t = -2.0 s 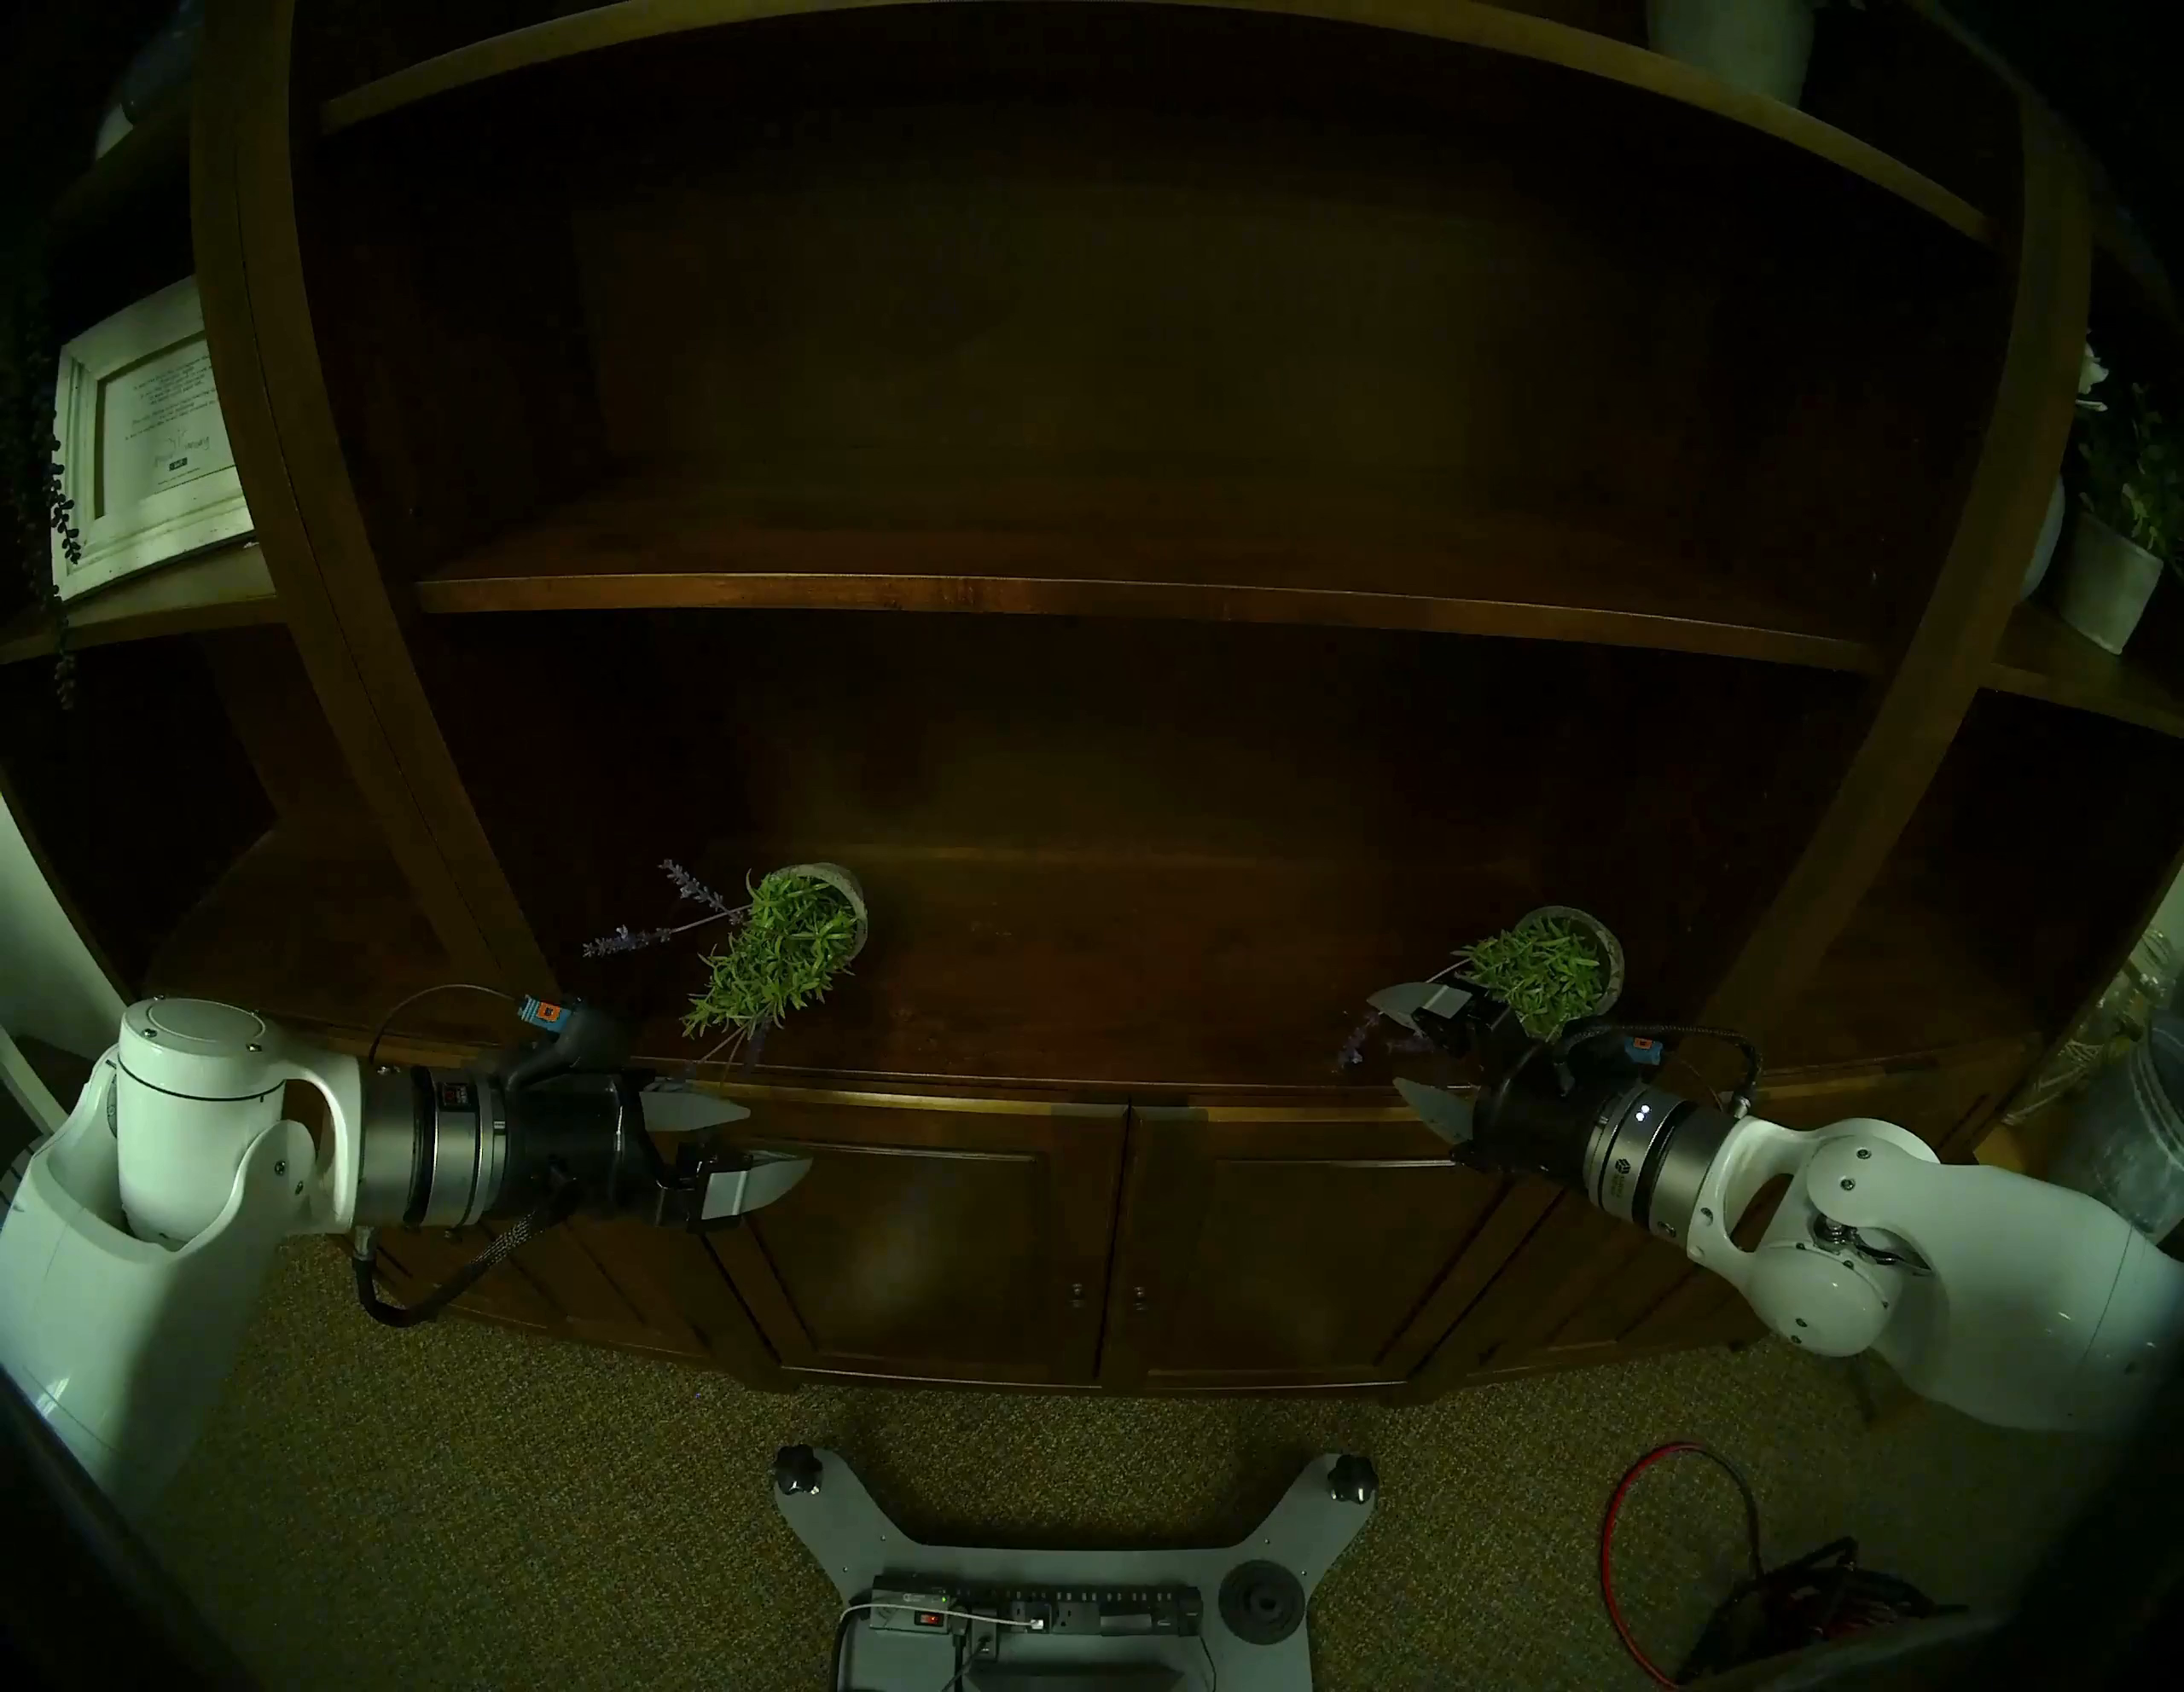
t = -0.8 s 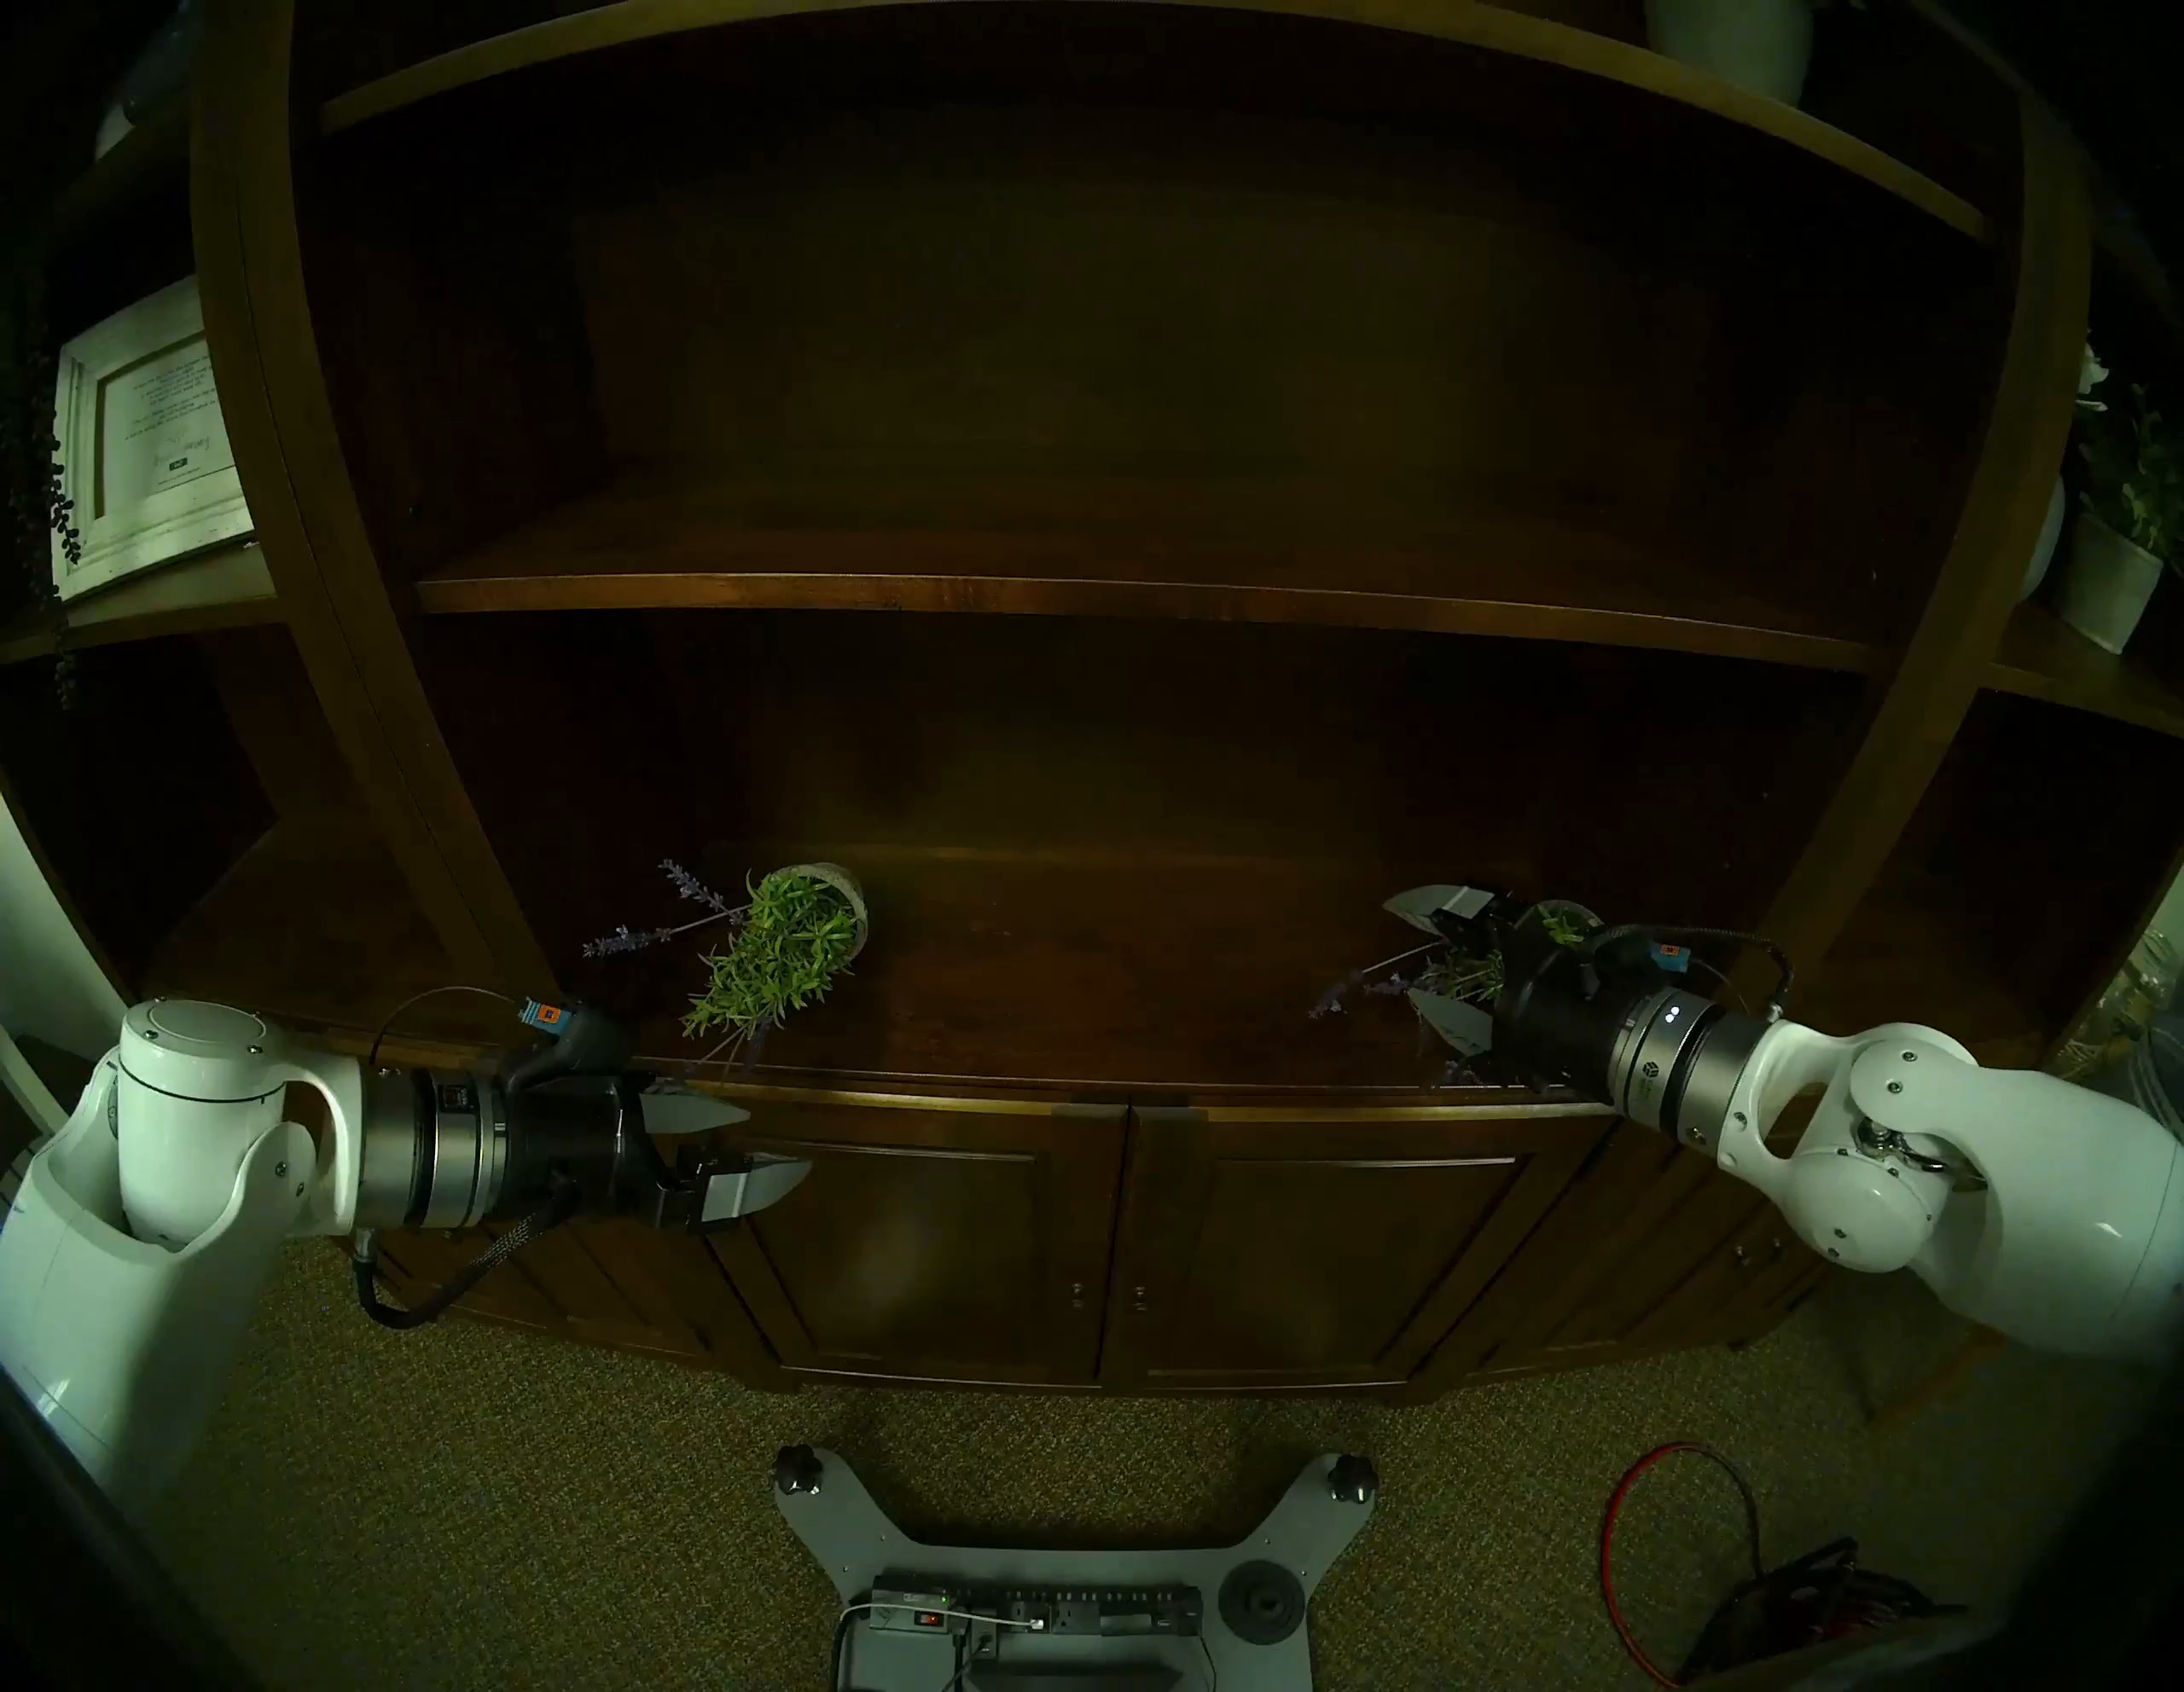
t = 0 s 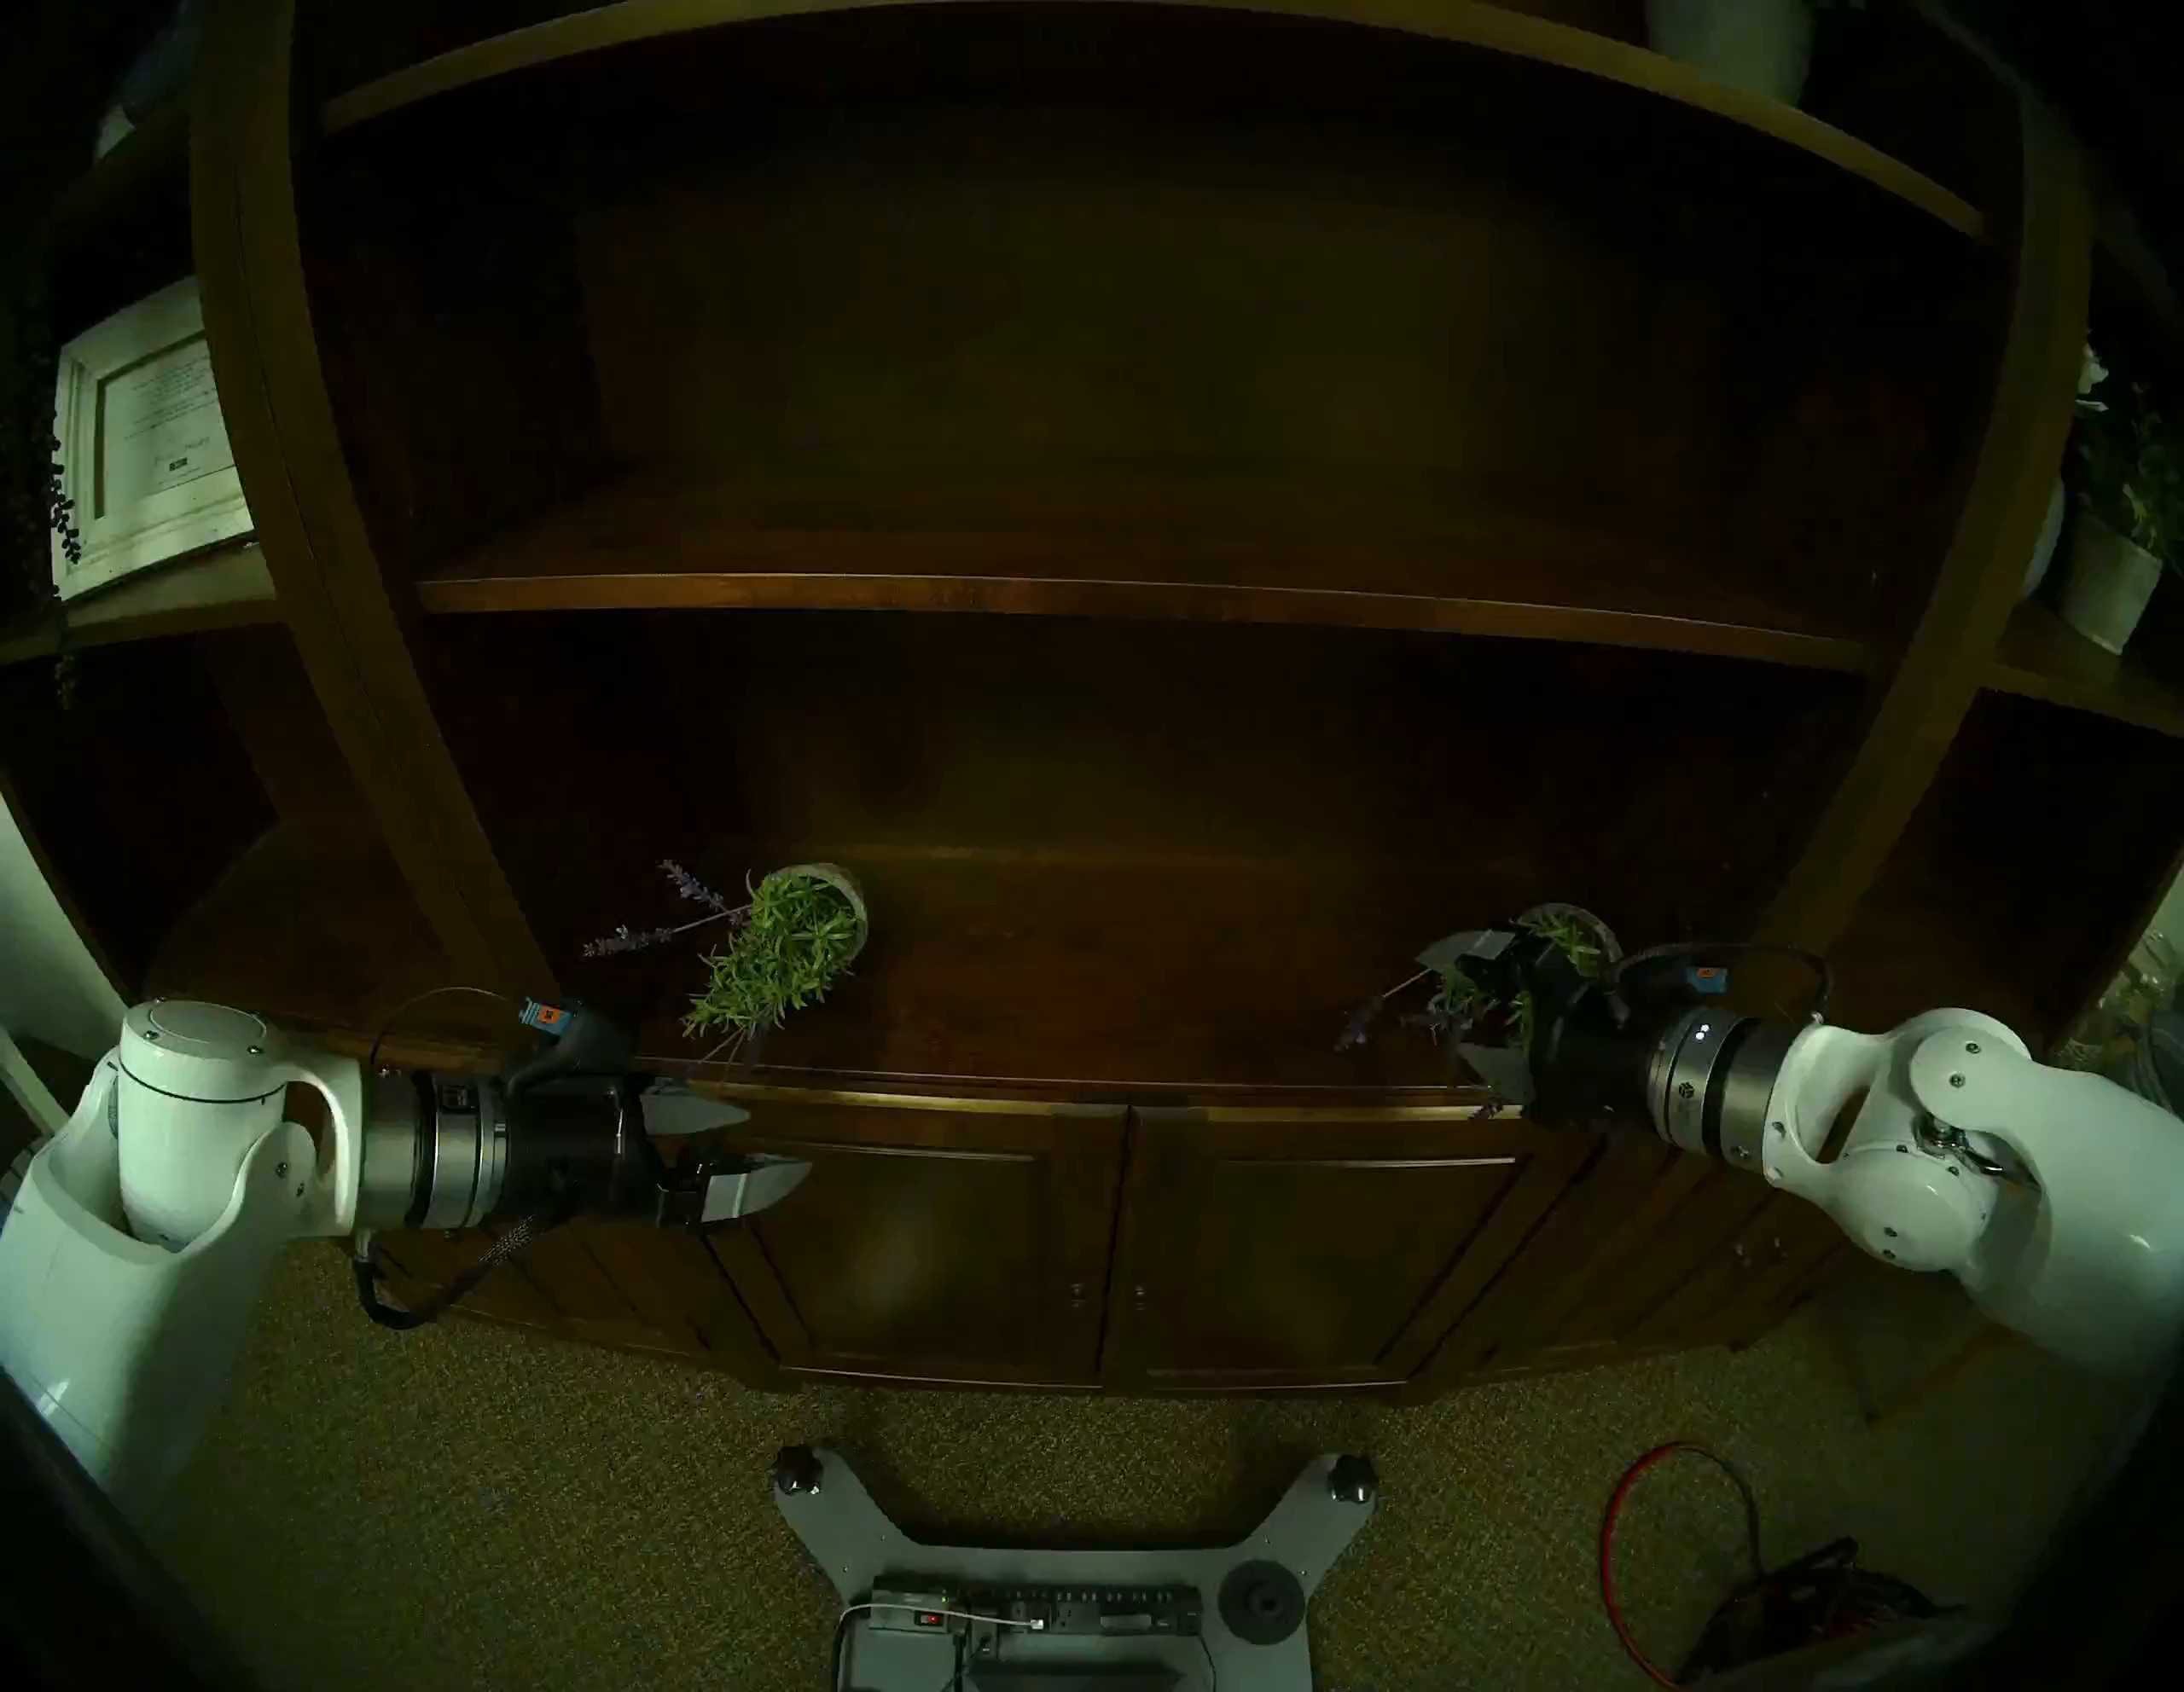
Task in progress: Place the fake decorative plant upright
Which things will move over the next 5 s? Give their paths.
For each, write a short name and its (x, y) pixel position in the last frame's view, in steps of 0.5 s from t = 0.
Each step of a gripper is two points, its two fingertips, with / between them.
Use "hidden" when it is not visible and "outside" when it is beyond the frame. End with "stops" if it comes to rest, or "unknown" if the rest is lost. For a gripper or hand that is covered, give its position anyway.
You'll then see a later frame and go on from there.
potted fake lavender plant: (1522, 976) (1529, 976) (1532, 979) (1538, 982) (1536, 980) (1519, 980) (1498, 981) (1479, 982) (1468, 977) (1476, 962) (1496, 939)
robot's right gripper: (1500, 1067)/(1462, 979) (1496, 1112)/(1453, 1025) (1520, 1131)/(1470, 1047) (1519, 1148)/(1464, 1062) (1485, 1082)/(1484, 1079) (1445, 1078)/(1444, 1076) (1428, 1021)/(1426, 1019) (1417, 1004)/(1416, 1002) (1415, 943)/(1413, 940) (1429, 893)/(1427, 891) (1452, 843)/(1451, 840)

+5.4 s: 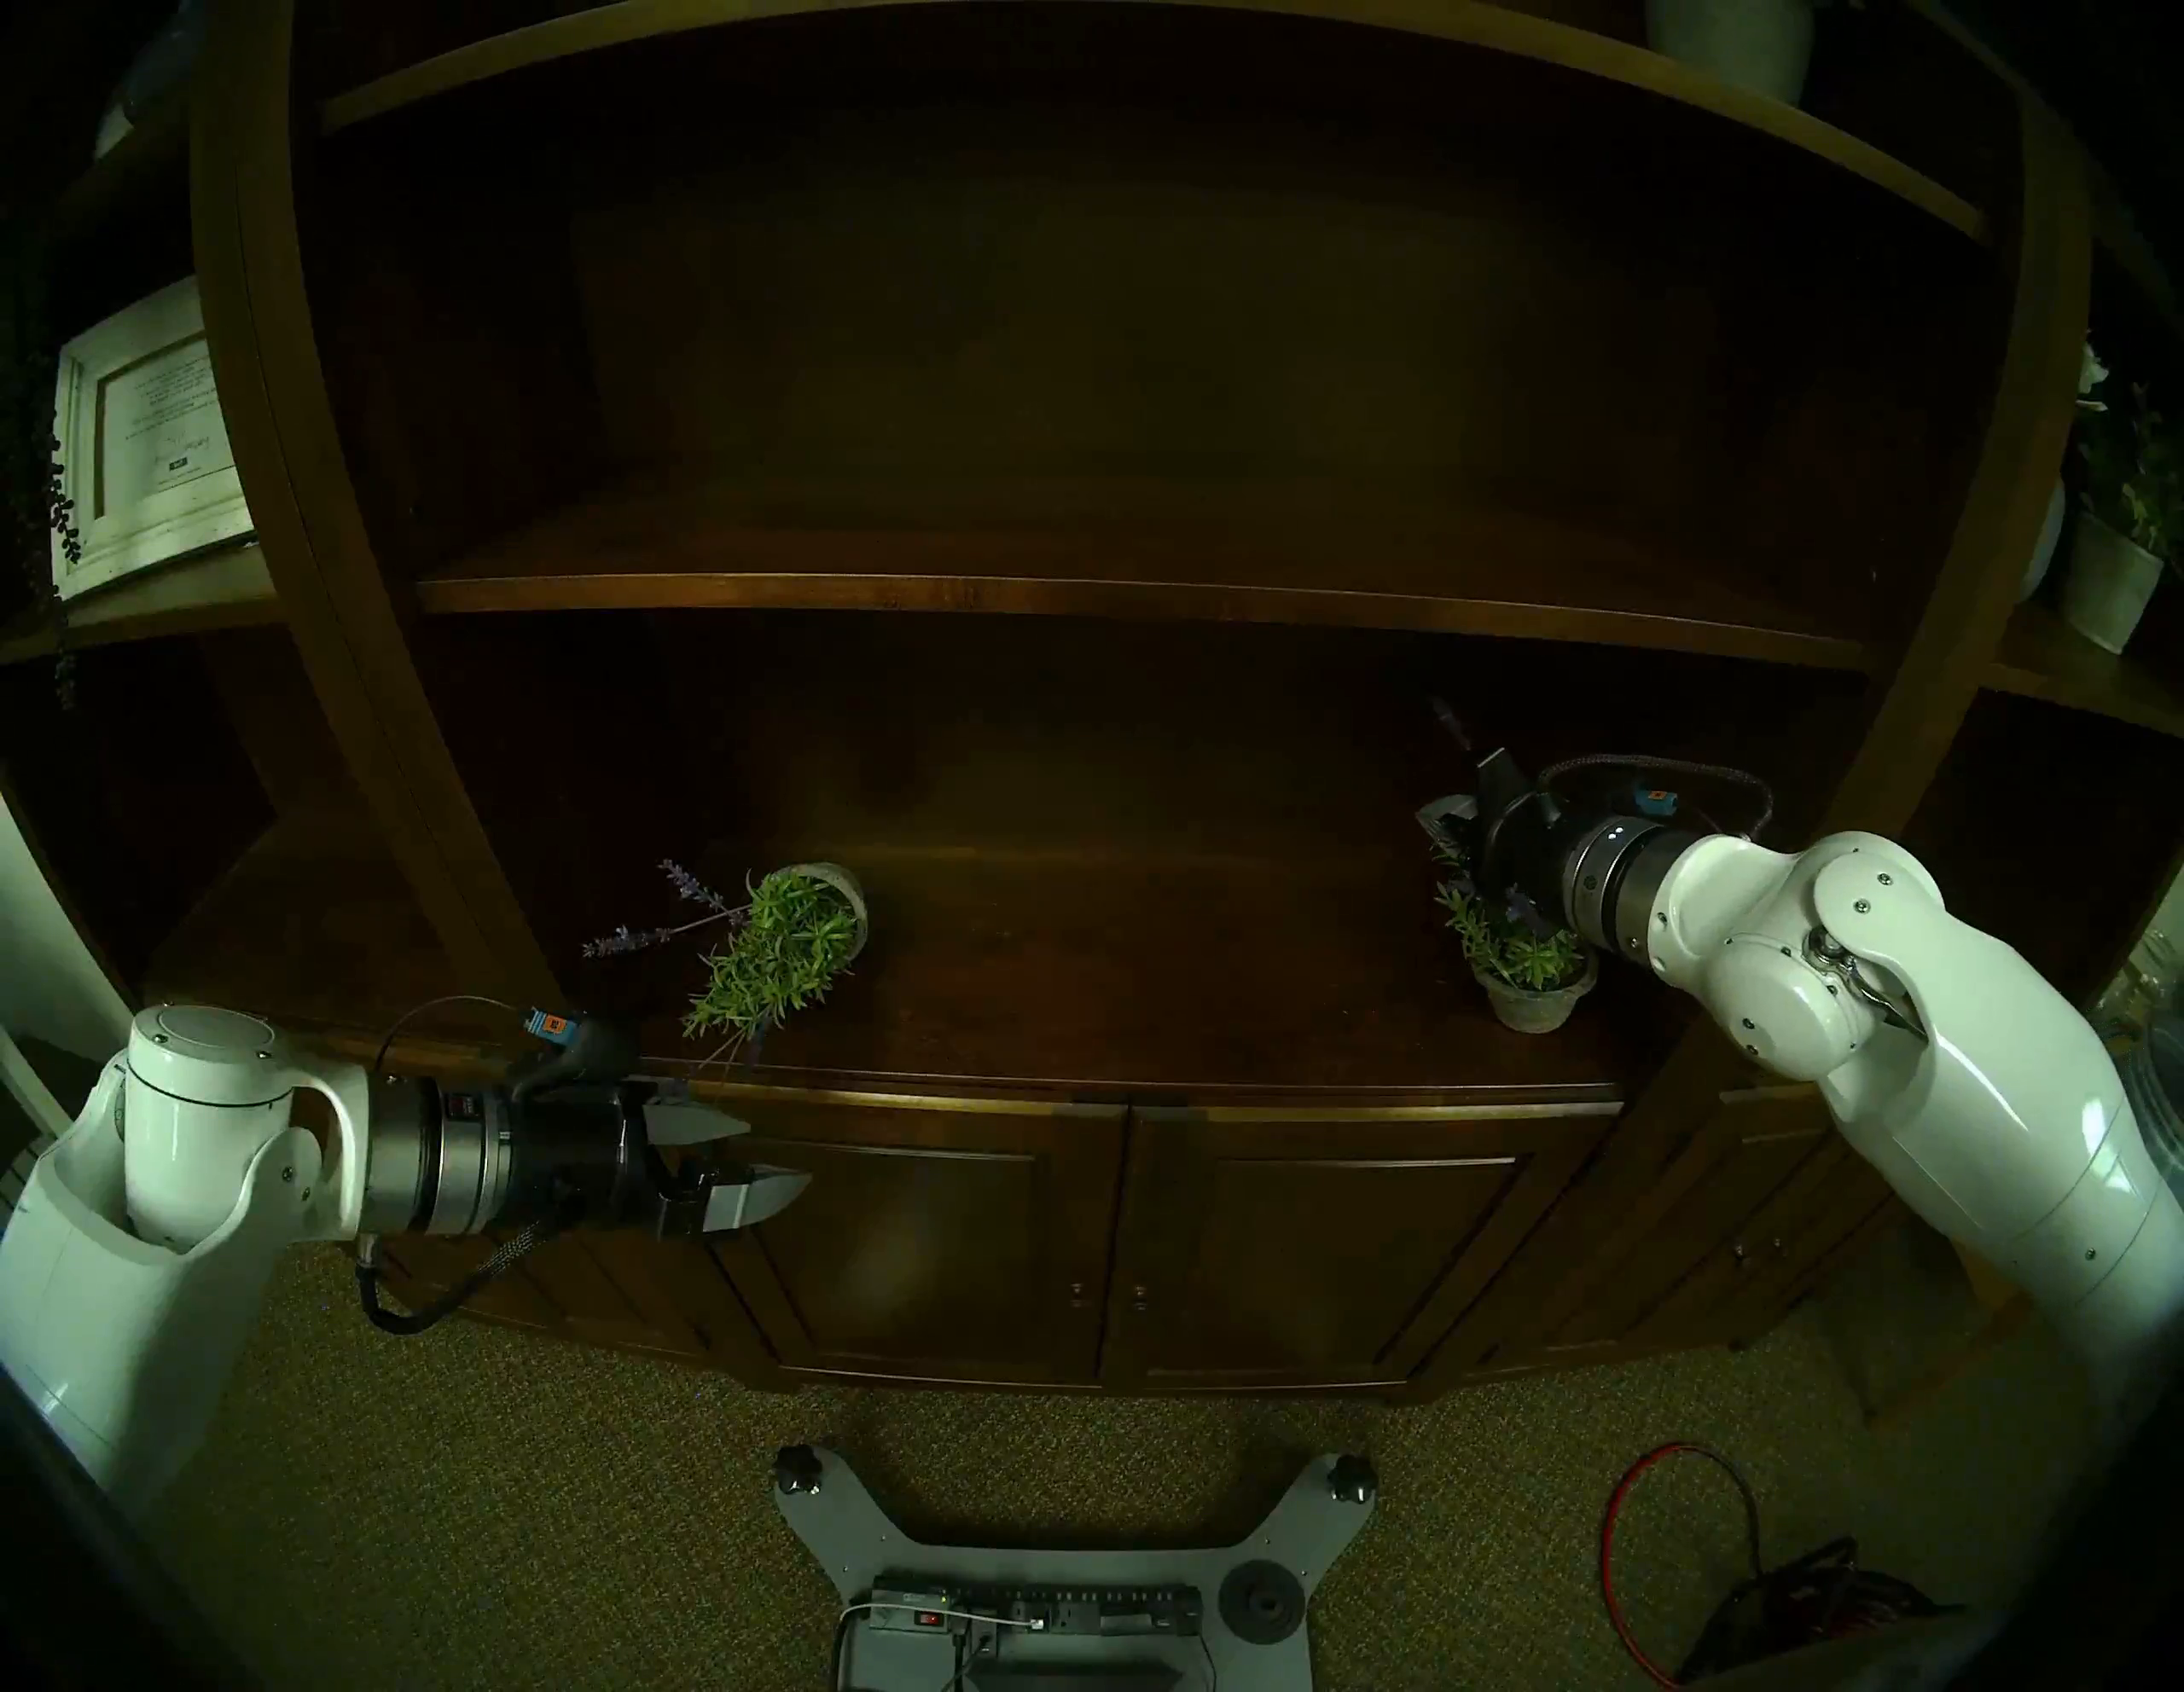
potted fake lavender plant: (1512, 921) (1515, 915) (1517, 910) (1521, 902) (1508, 887) (1491, 879) (1474, 871) (1476, 870) (1486, 870) stops
robot's right gripper: (1452, 828)/(1451, 825) (1438, 820)/(1436, 818) (1427, 801)/(1426, 799) (1422, 778)/(1421, 776) (1433, 744)/(1432, 742) (1454, 700)/(1453, 698) (1473, 730)/(1472, 728) (1504, 742)/(1502, 740) (1522, 730)/(1520, 728) stops

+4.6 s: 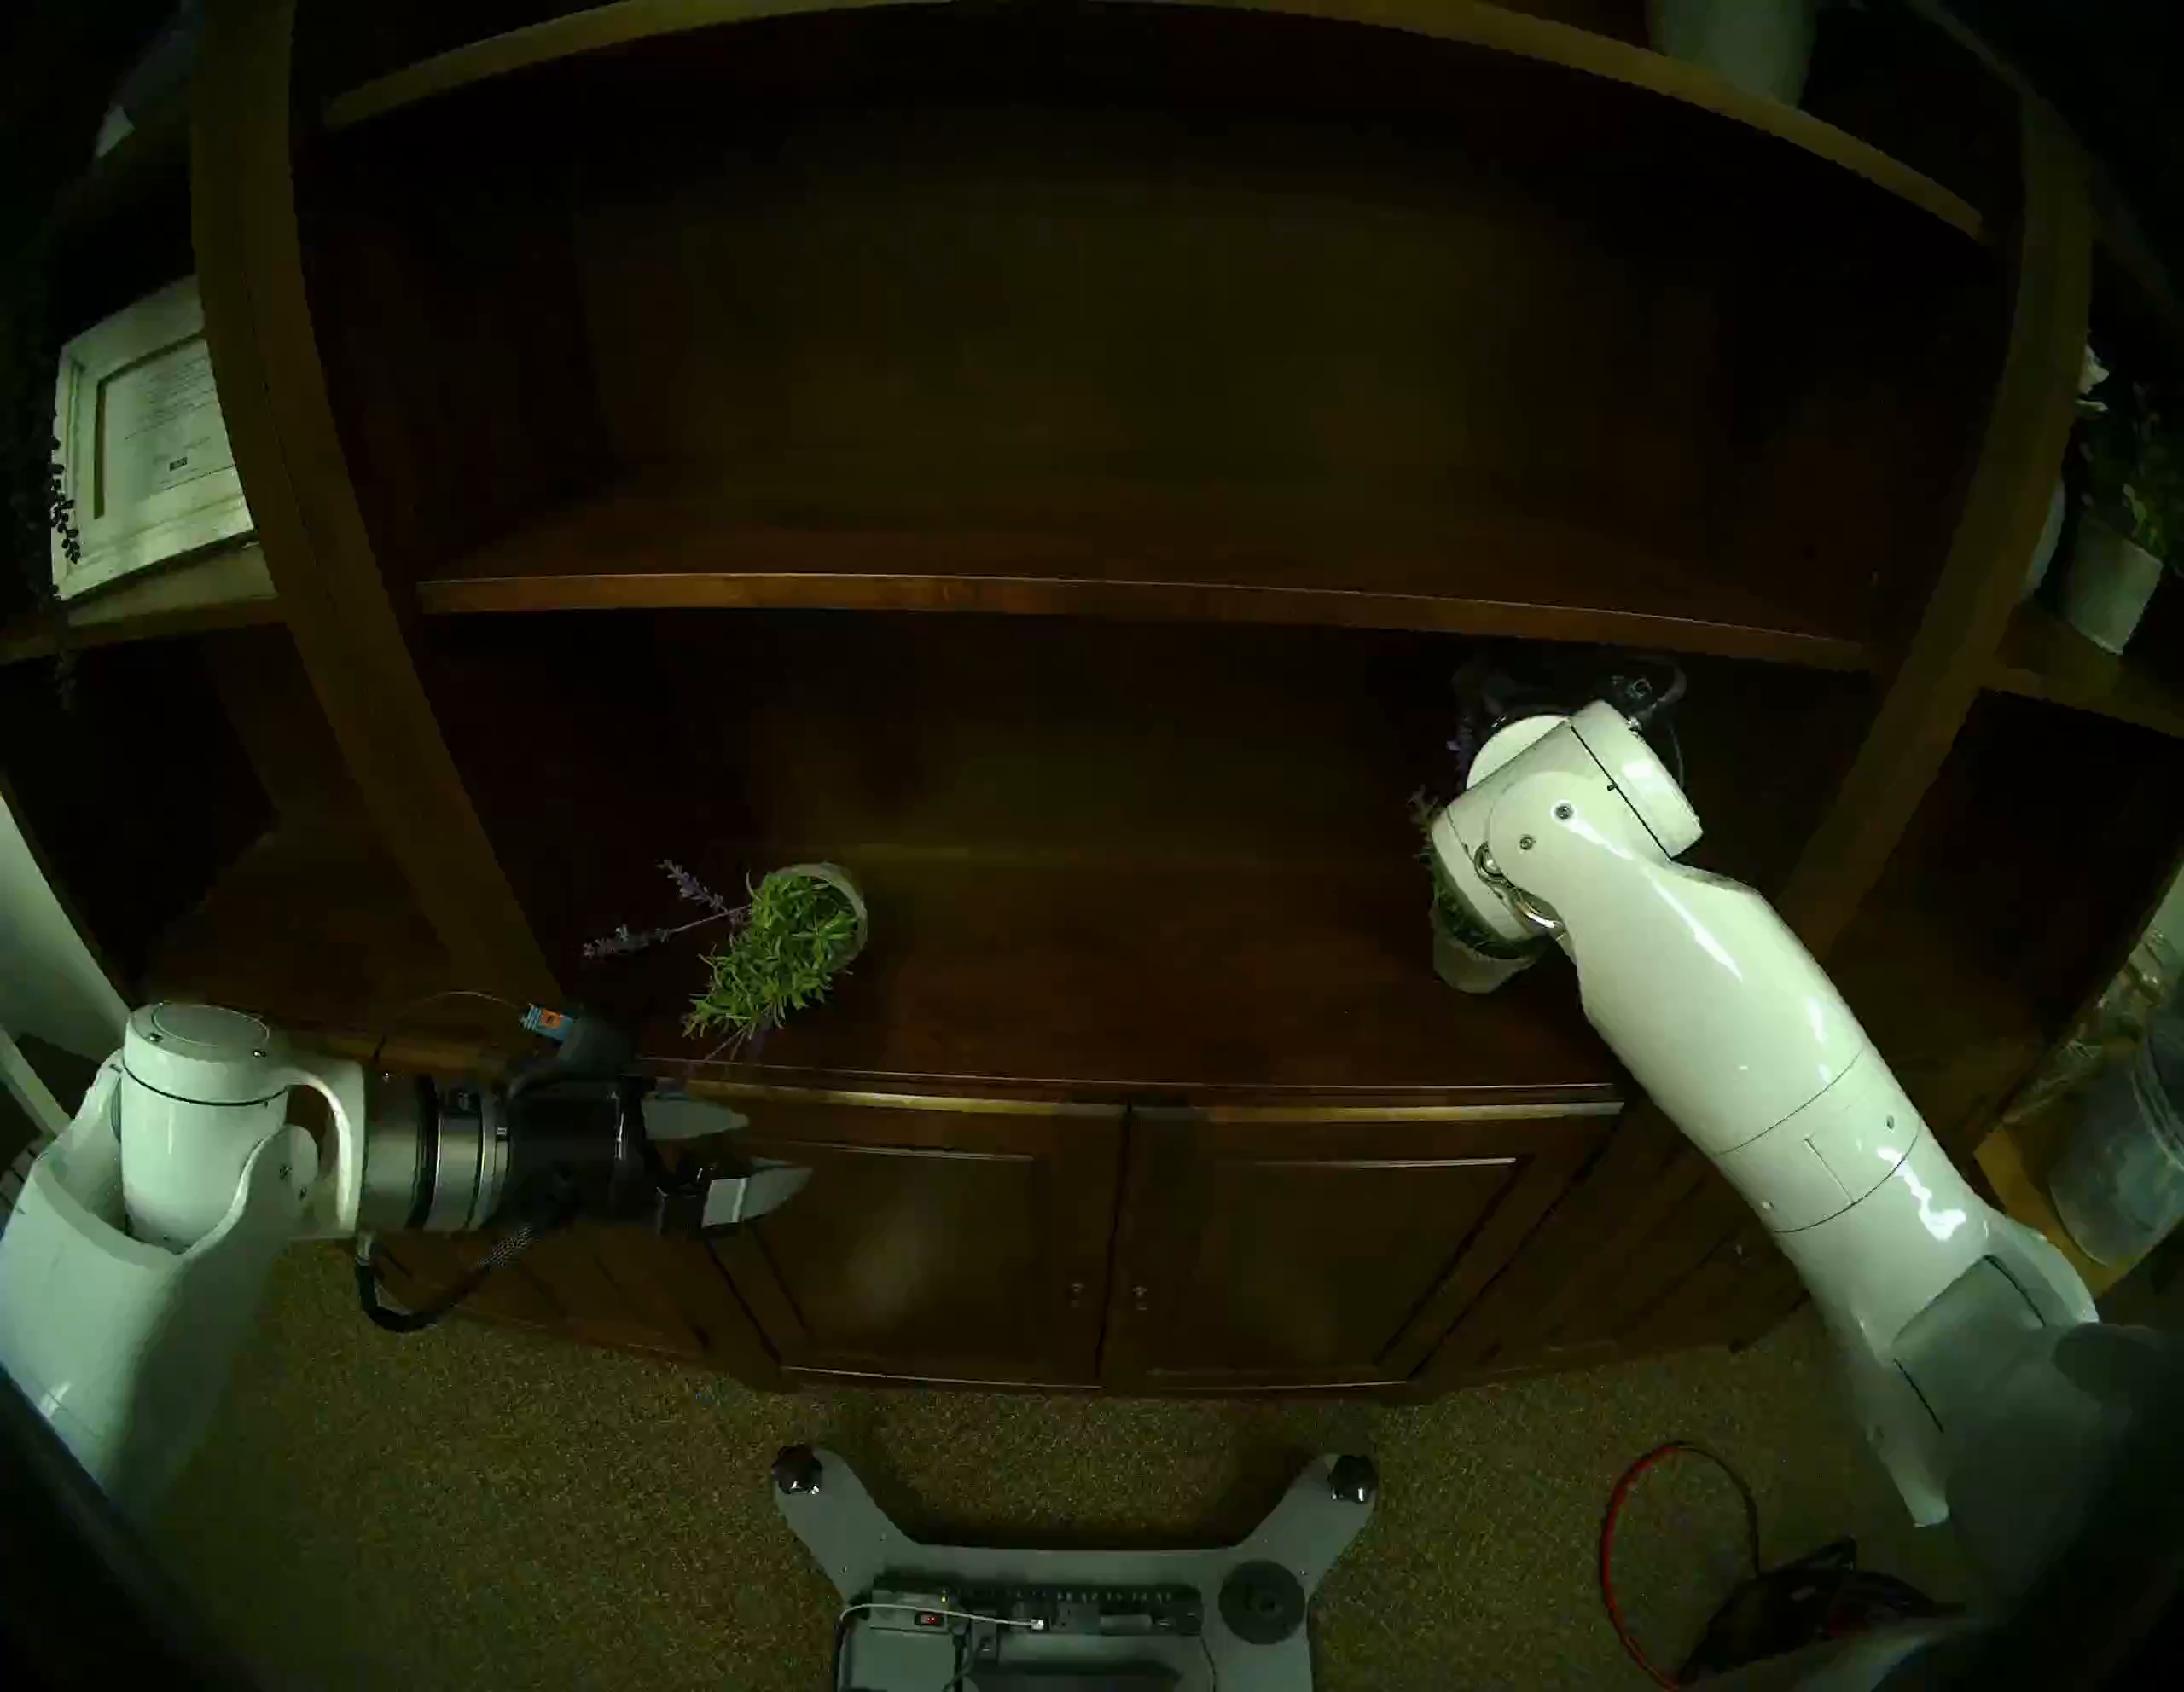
robot's right gripper: (1520, 728)/(1518, 726) (1523, 729)/(1515, 719) (1554, 761)/(1487, 677) (1572, 799)/(1497, 713) (1585, 789)/(1505, 701) (1621, 848)/(1534, 757) (1658, 880)/(1569, 789) (1657, 957)/(1563, 873) (1640, 1088)/(1536, 1017) (1612, 1123)/(1500, 1071) (1518, 1080)/(1407, 1049)

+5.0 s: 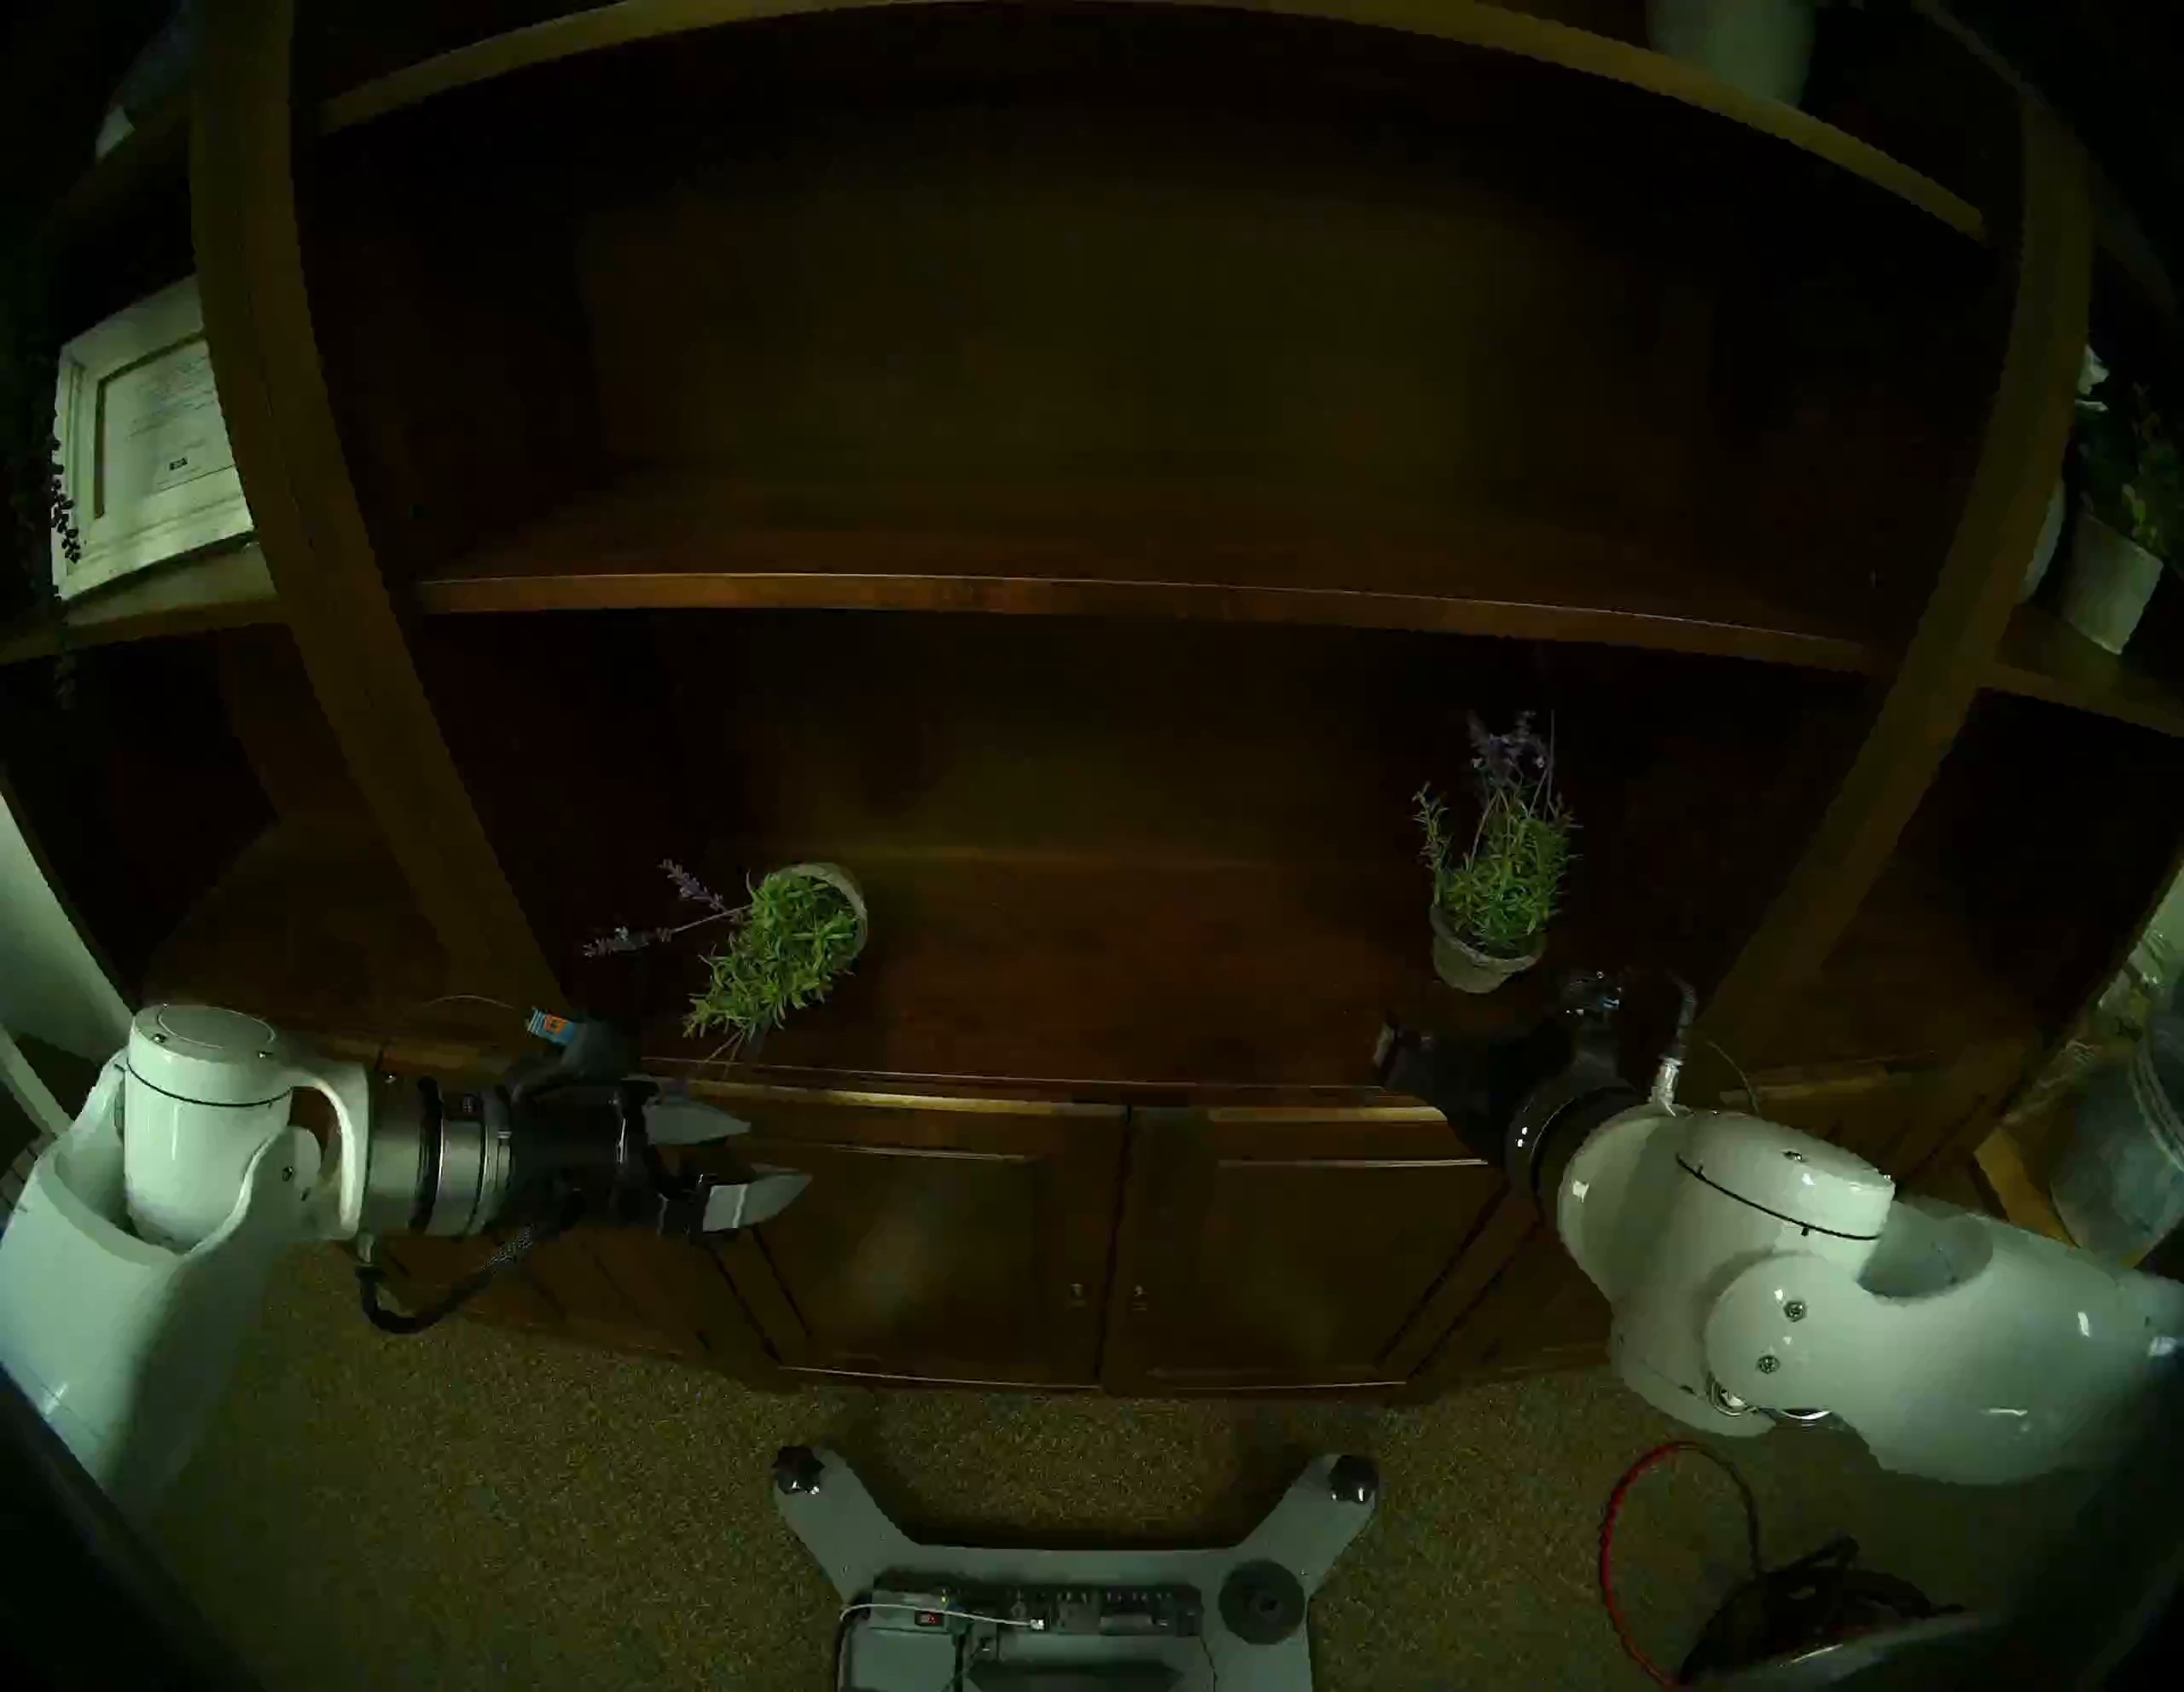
robot's left gripper: (692, 1123)/(749, 1175) (692, 1123)/(749, 1175) (692, 1123)/(749, 1175) (692, 1123)/(749, 1175) (692, 1121)/(749, 1173) (691, 1119)/(749, 1170) (691, 1118)/(749, 1168) (692, 1117)/(749, 1168) (692, 1117)/(749, 1168) (691, 1119)/(748, 1170) (731, 1132)/(783, 1207)
robot's right gripper: (1518, 1080)/(1407, 1049) (1431, 1075)/(1328, 1055) (1387, 1098)/(1296, 1089) (1335, 1086)/(1257, 1075) (1295, 1000)/(1222, 1007) (1294, 980)/(1228, 1023) (1327, 996)/(1262, 1034) (1339, 985)/(1274, 1026) stops

